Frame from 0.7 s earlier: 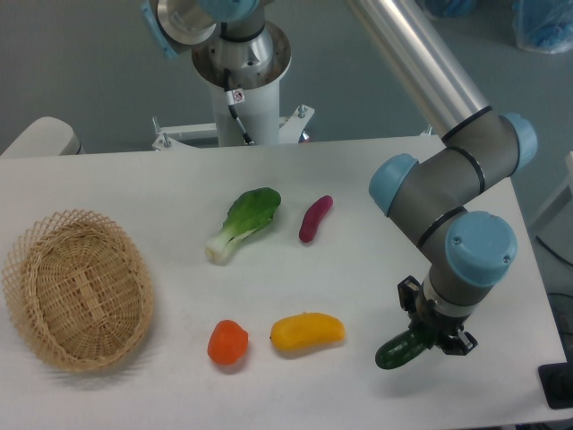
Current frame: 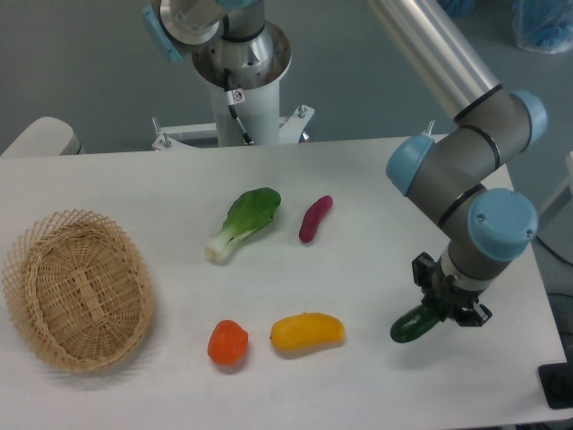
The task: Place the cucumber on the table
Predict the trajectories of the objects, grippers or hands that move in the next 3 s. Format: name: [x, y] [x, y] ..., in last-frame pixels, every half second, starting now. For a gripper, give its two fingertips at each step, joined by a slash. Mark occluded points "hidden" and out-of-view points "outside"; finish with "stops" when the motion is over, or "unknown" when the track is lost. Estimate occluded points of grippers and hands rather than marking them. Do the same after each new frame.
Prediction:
dark green cucumber: [430, 314] [409, 272] [388, 265] [370, 261] stops
gripper: [438, 307]/[438, 307] [412, 265]/[412, 265] [385, 251]/[385, 251] [381, 260]/[366, 255] [404, 266]/[359, 250] [447, 301]/[398, 278] [460, 340]/[419, 303]

